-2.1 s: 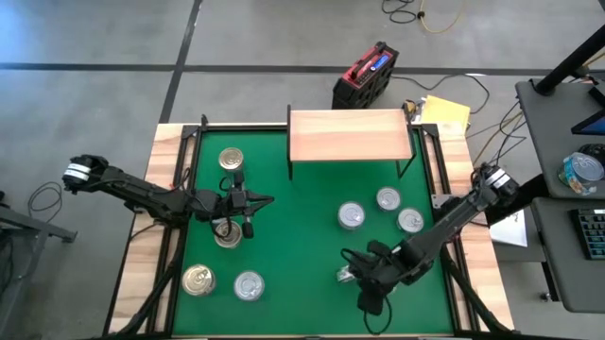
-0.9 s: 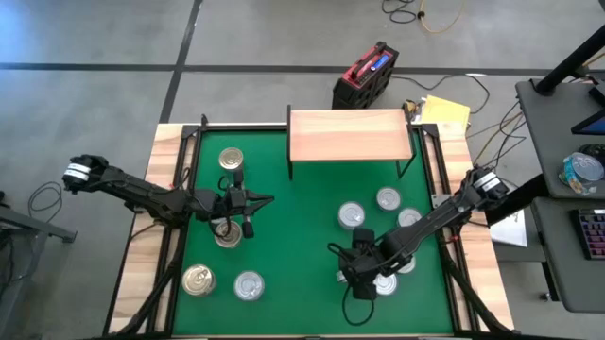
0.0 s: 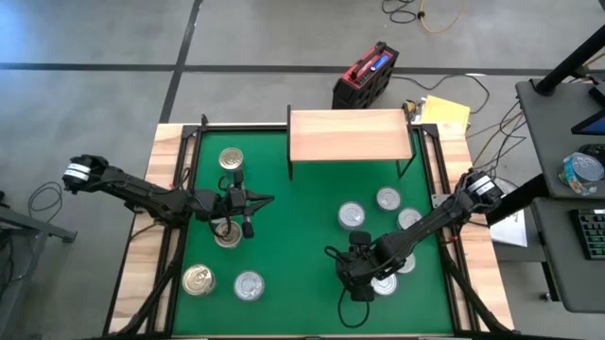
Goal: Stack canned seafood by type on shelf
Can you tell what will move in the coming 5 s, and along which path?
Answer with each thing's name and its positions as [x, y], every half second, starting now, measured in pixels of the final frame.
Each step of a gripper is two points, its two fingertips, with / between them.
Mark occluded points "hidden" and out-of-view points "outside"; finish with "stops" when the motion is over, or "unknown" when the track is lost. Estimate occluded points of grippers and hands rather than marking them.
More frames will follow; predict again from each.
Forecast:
silver seafood can: [351, 271] [348, 271] [347, 271] [345, 271] [344, 271] [342, 270] [337, 258] [334, 210] [332, 162] [330, 134] [331, 134]
robot's right gripper: [351, 276]/[350, 265] [348, 278]/[348, 265] [348, 279]/[348, 264] [347, 279]/[347, 266] [347, 277]/[347, 267] [348, 277]/[348, 267] [340, 265]/[342, 256] [335, 184]/[340, 177] [340, 125]/[345, 123] [335, 134]/[340, 132] [338, 134]/[343, 132]

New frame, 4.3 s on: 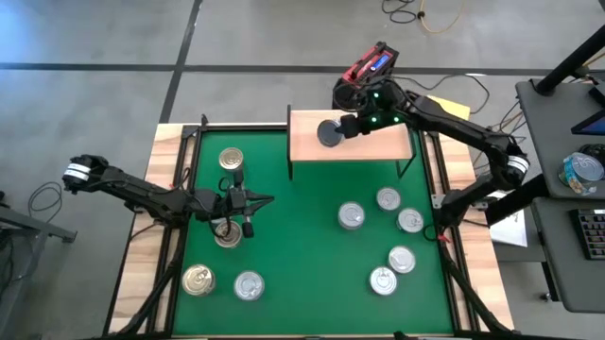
robot's right gripper: [336, 131]/[340, 130] [337, 132]/[342, 131] [338, 135]/[344, 134] [337, 136]/[345, 134] [341, 132]/[349, 130] [327, 144]/[330, 139] [330, 155]/[331, 155] [330, 145]/[330, 145] [320, 139]/[320, 139] [329, 143]/[329, 143] [348, 144]/[348, 144]

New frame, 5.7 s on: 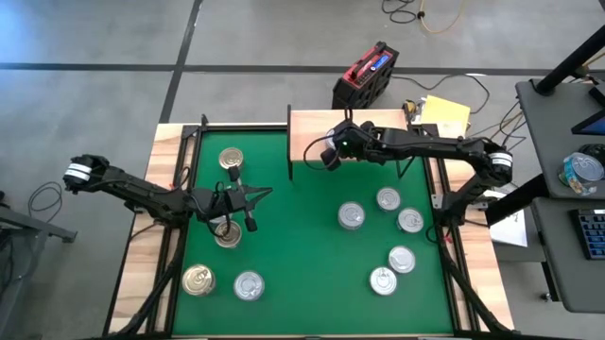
silver seafood can: [339, 140] [353, 141] [356, 141] [360, 142] [363, 143] [364, 143] [366, 143] [373, 143] stops
robot's right gripper: [336, 143]/[336, 143] [353, 147]/[353, 147] [367, 145]/[367, 145] [363, 144]/[363, 144] [360, 146]/[360, 146] [355, 147]/[355, 147] [368, 150]/[368, 150] [376, 143]/[376, 143] [374, 146]/[374, 146] [373, 145]/[374, 145] [367, 142]/[367, 142]

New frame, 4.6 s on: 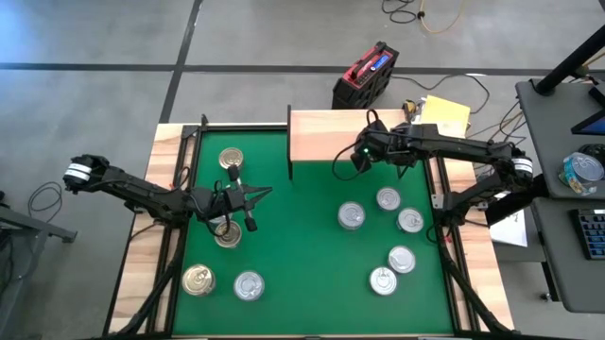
silver seafood can: [376, 143] [377, 143] [378, 143] [379, 143] [383, 144] [386, 144] [389, 144] stops
robot's left gripper: [273, 189]/[273, 189] [273, 189]/[273, 189] [273, 189]/[273, 189] [273, 189]/[273, 189] [273, 189]/[273, 189] [273, 189]/[273, 189] [273, 189]/[273, 189] [273, 189]/[273, 189] [272, 188]/[272, 188] [274, 193]/[274, 193] [273, 205]/[273, 205]
robot's right gripper: [373, 145]/[373, 145] [366, 143]/[366, 143] [368, 145]/[368, 145] [377, 147]/[377, 147] [381, 148]/[381, 148] [384, 149]/[385, 149] [383, 146]/[383, 146] [387, 143]/[387, 143] [355, 168]/[355, 168] [341, 227]/[341, 227] [339, 207]/[339, 207]

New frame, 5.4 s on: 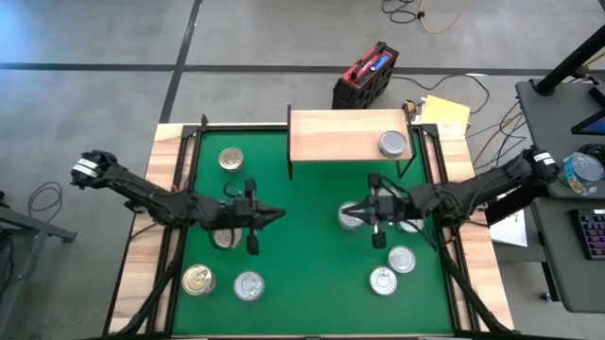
gold seafood can: [228, 234] [228, 234] [228, 234] [228, 234] hidden hidden hidden [260, 244] stops
robot's left gripper: [287, 213]/[287, 213] [291, 219]/[291, 219] [266, 237]/[266, 237] [236, 232]/[236, 232] [227, 233]/[227, 233] [241, 237]/[241, 237] [260, 244]/[260, 244] [252, 240]/[252, 240] [255, 246]/[255, 246] [262, 250]/[262, 250] [261, 237]/[261, 237]
robot's right gripper: [342, 211]/[342, 211] [359, 199]/[359, 199] [359, 204]/[360, 204] [356, 203]/[356, 203] [352, 203]/[352, 203] [349, 200]/[349, 200] [349, 200]/[349, 200] [351, 198]/[351, 198] [349, 212]/[349, 212] [348, 217]/[348, 217] [348, 217]/[348, 217]

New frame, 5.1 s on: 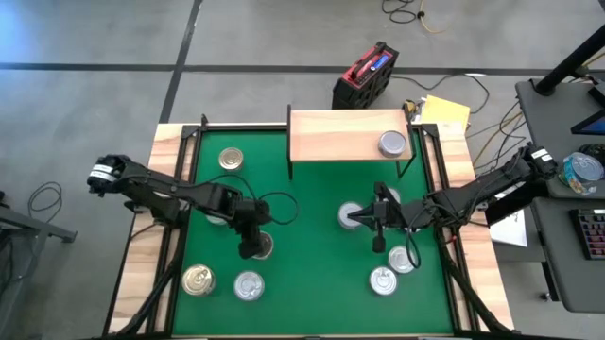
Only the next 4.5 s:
gold seafood can: [260, 246] [260, 246] [260, 246] [264, 243] [268, 242] [273, 238] stops
robot's left gripper: [258, 237]/[258, 237] [257, 227]/[257, 235] [256, 230]/[257, 243] [259, 233]/[259, 236] [269, 229]/[269, 230] [276, 225]/[276, 225] [271, 232]/[271, 232] [262, 238]/[262, 238] stops
robot's right gripper: [348, 217]/[348, 217] [349, 218]/[349, 218] [349, 218]/[349, 218] [348, 218]/[348, 218] [348, 218]/[348, 218] [348, 218]/[348, 218] [349, 219]/[349, 218] [326, 219]/[327, 219] [311, 227]/[311, 226] [294, 235]/[294, 235]

